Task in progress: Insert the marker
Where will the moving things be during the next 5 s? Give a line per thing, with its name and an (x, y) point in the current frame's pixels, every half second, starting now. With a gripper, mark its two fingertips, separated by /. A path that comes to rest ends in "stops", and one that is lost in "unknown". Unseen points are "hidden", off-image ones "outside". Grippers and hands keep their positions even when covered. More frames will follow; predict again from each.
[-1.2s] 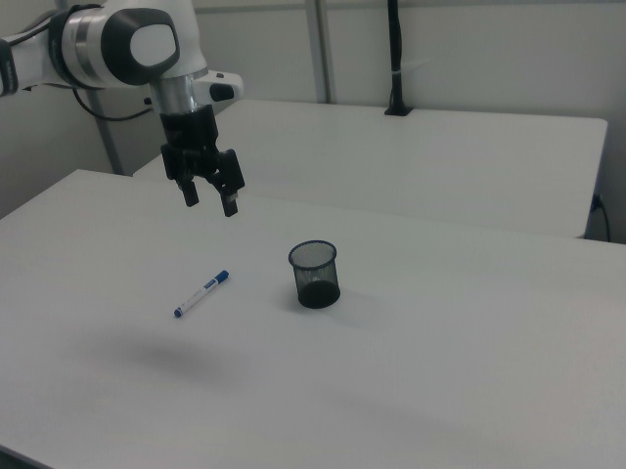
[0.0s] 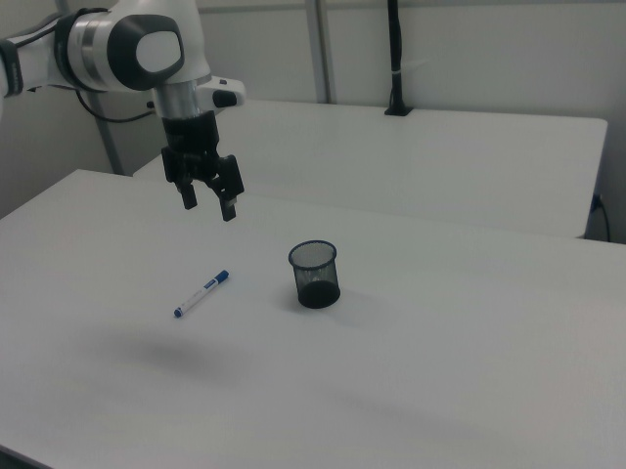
blue and white marker: (202, 294) (202, 294) (202, 294) (202, 294) (202, 294) (204, 295) (209, 289) (226, 245) (242, 202) (271, 209) (300, 223)
gripper: (229, 219)/(194, 208) (234, 226)/(196, 217) (239, 240)/(203, 230) (238, 256)/(206, 245) (229, 283)/(202, 274) (228, 290)/(214, 285) (226, 286)/(221, 284) (231, 245)/(226, 243) (258, 187)/(252, 185) (319, 160)/(312, 158) (338, 190)/(331, 189)

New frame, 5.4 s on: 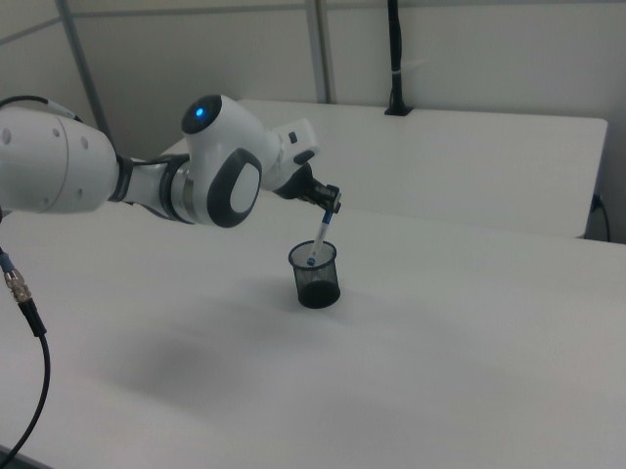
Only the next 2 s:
blue and white marker: (323, 233) (321, 243) (319, 254) (317, 264) (317, 265)
gripper: (336, 209)/(329, 207) (342, 217)/(328, 213) (338, 214)/(306, 200) (266, 206)/(234, 193) (235, 203)/(198, 194)

